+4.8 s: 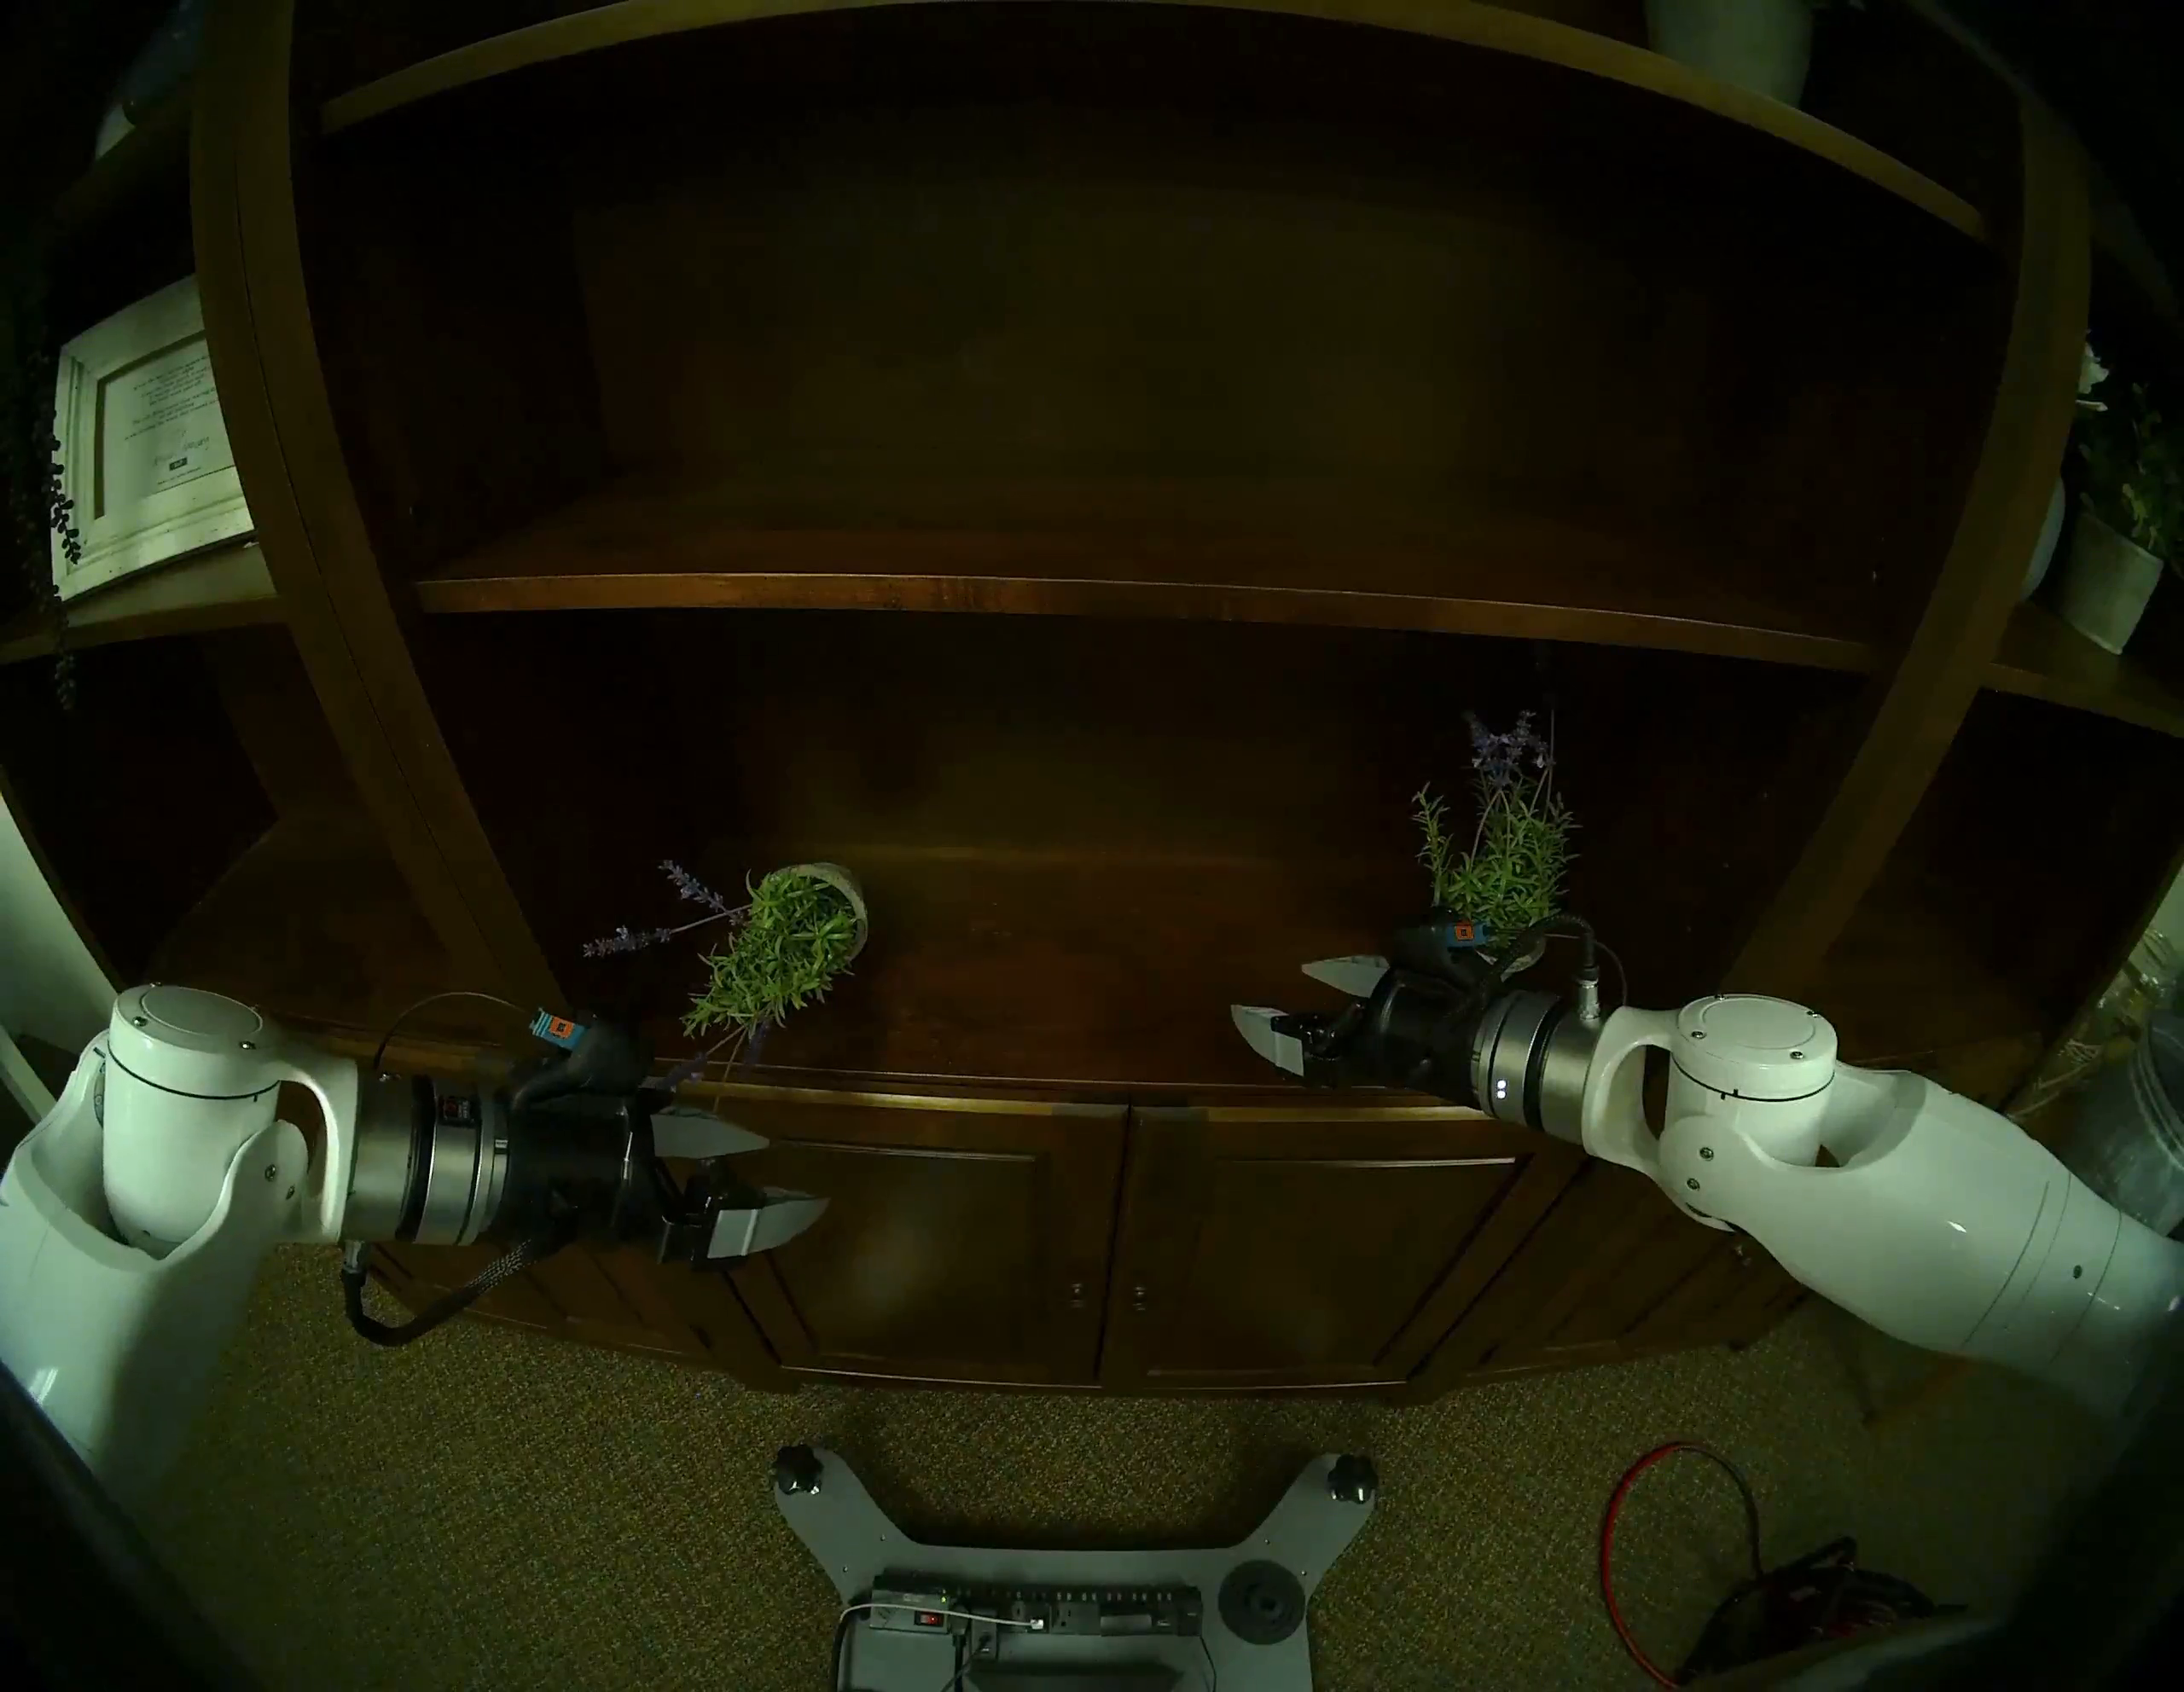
potted fake lavender plant: (775, 945) (775, 945) (775, 945) (775, 945) (775, 945) (775, 945) (781, 945) (795, 948) (814, 946) (837, 939) (864, 924)
robot's left gripper: (711, 1137)/(765, 1199) (707, 1092)/(766, 1177) (644, 1035)/(710, 1104) (600, 1008)/(673, 1069) (605, 1008)/(678, 1064) (622, 1011)/(683, 1070) (638, 1021)/(693, 1090) (640, 1006)/(705, 1073) (671, 1007)/(735, 1069) (723, 988)/(784, 1044) (765, 1015)/(827, 1069)

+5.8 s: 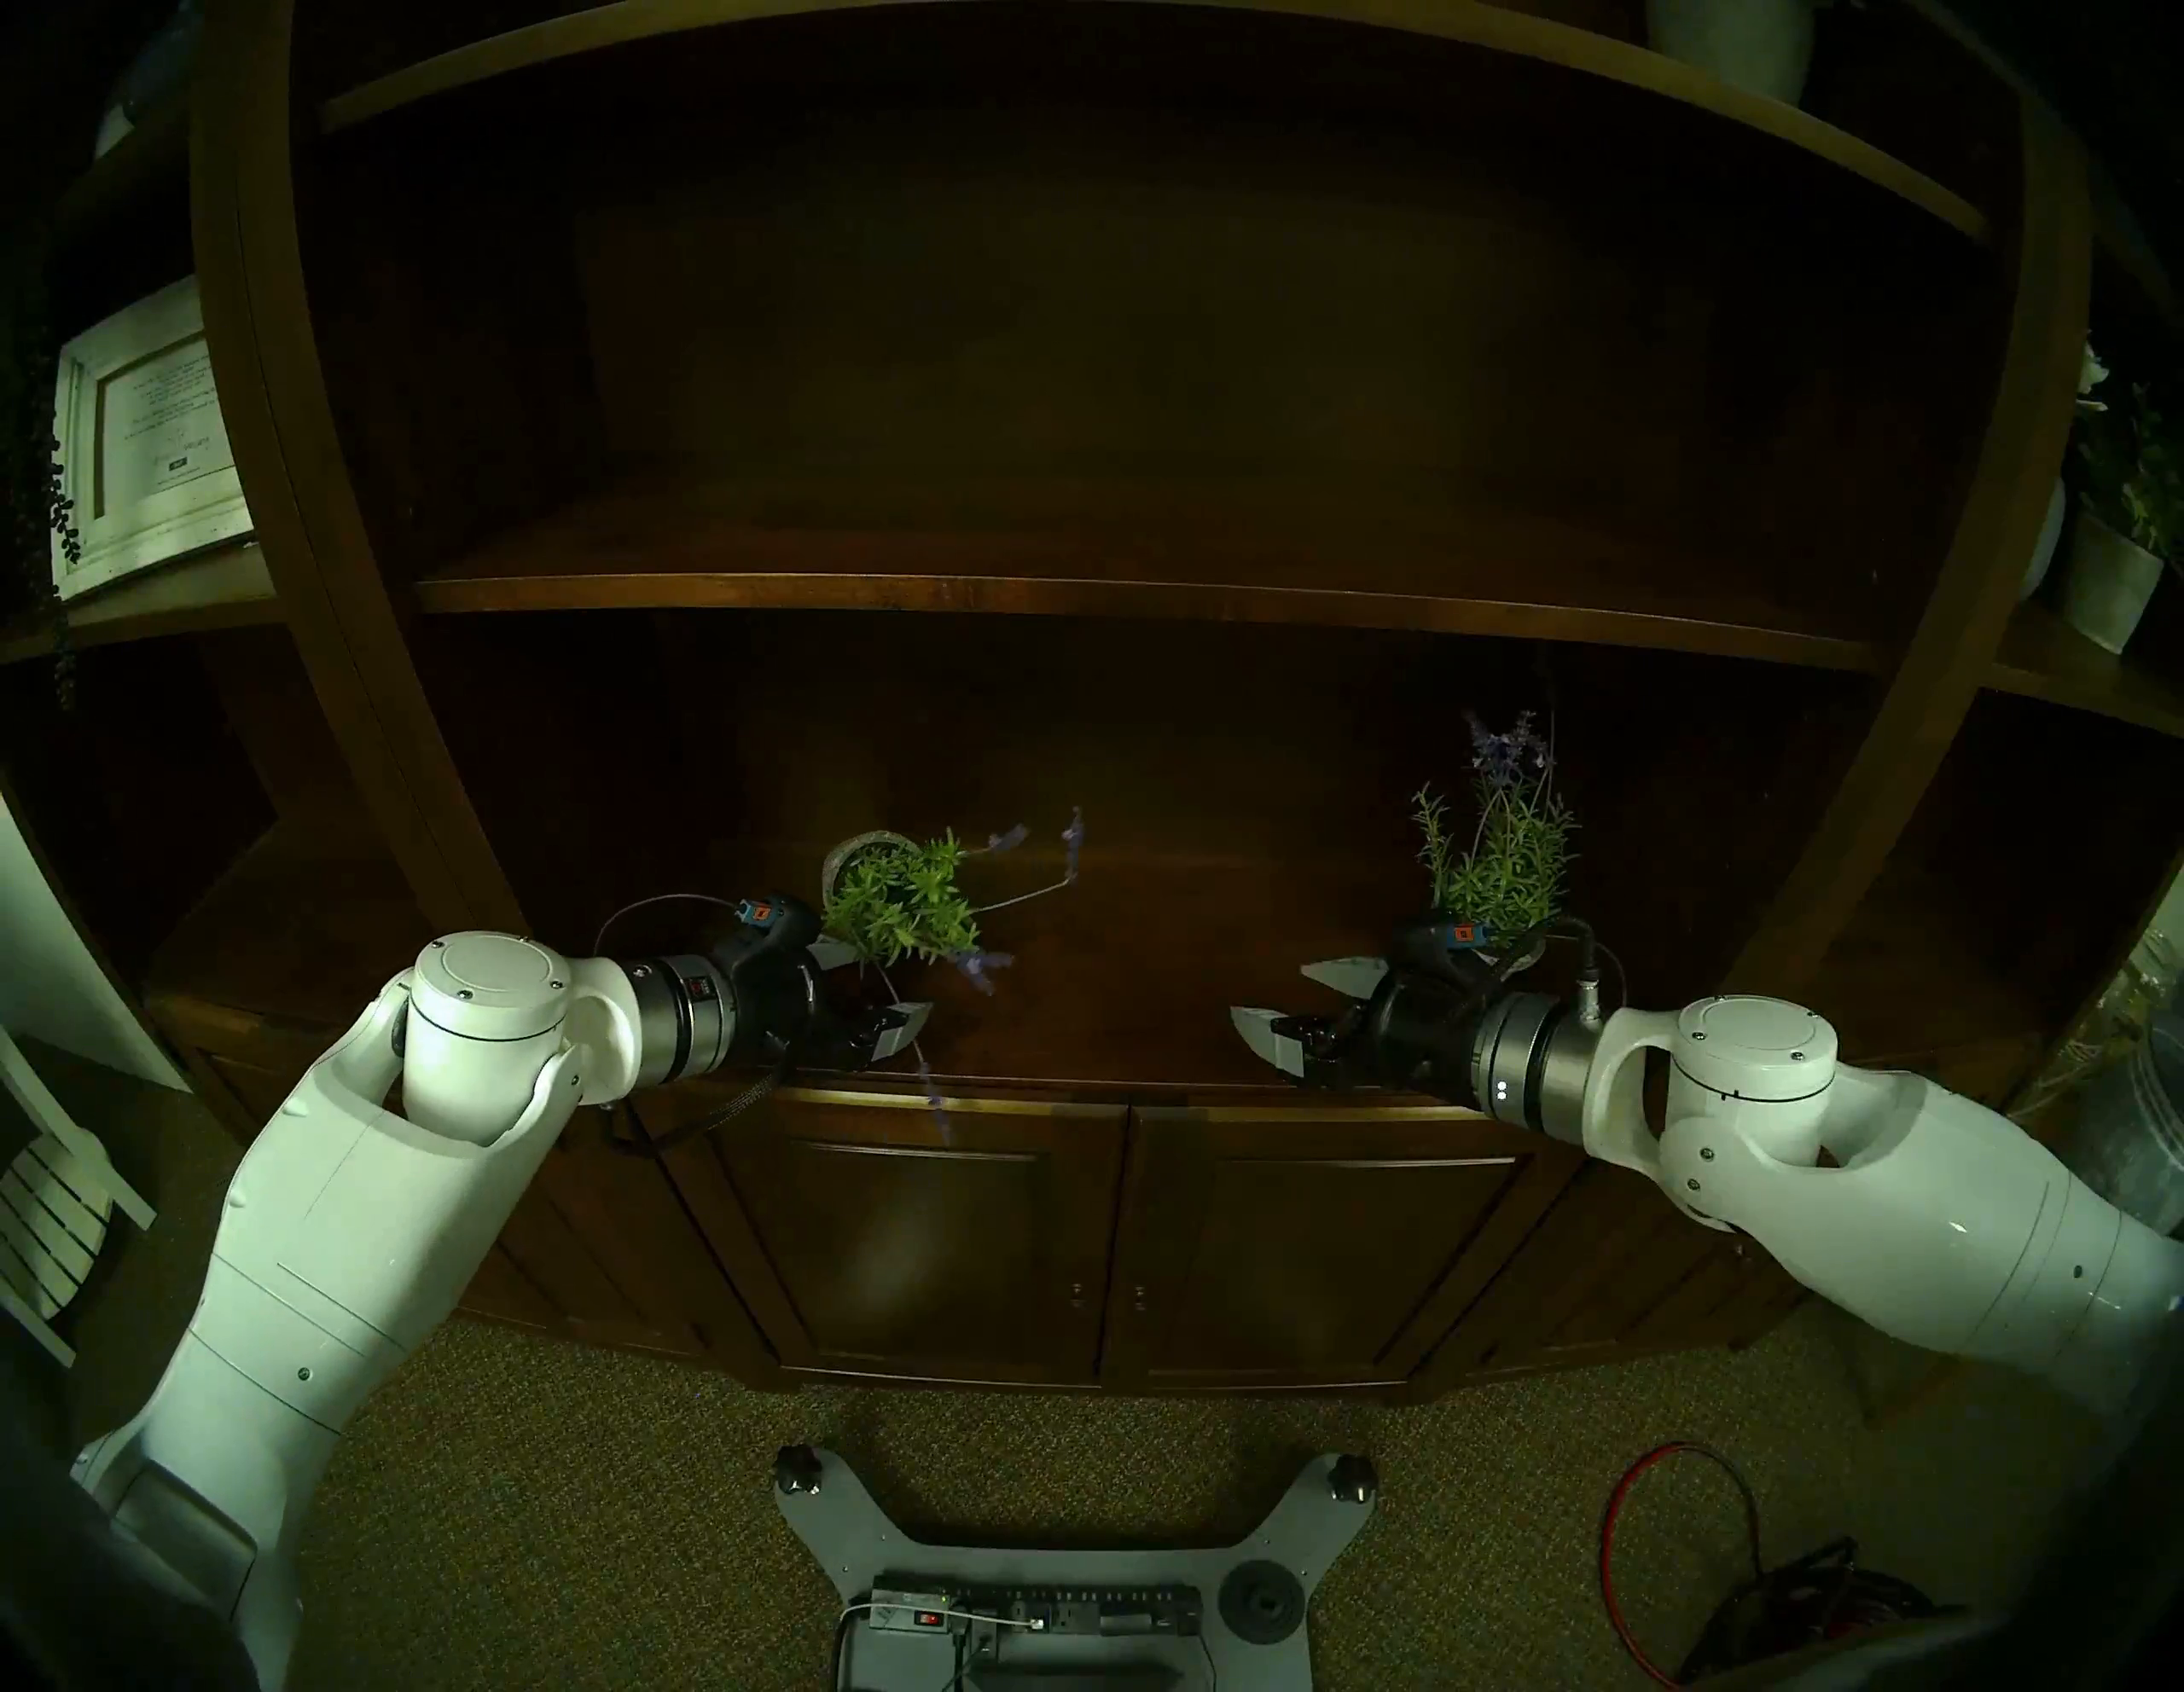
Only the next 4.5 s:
potted fake lavender plant: (908, 901) (968, 889) (990, 899) (988, 900) (990, 892) (1005, 883) stops
robot's left gripper: (832, 957)/(894, 1011) (913, 931)/(974, 986) (884, 887)/(946, 940) (875, 899)/(937, 952) (912, 908)/(973, 962) (949, 928)/(1012, 981) (958, 870)/(1025, 917) (957, 832)/(1025, 878) (868, 806)/(940, 846) (813, 827)/(886, 854)

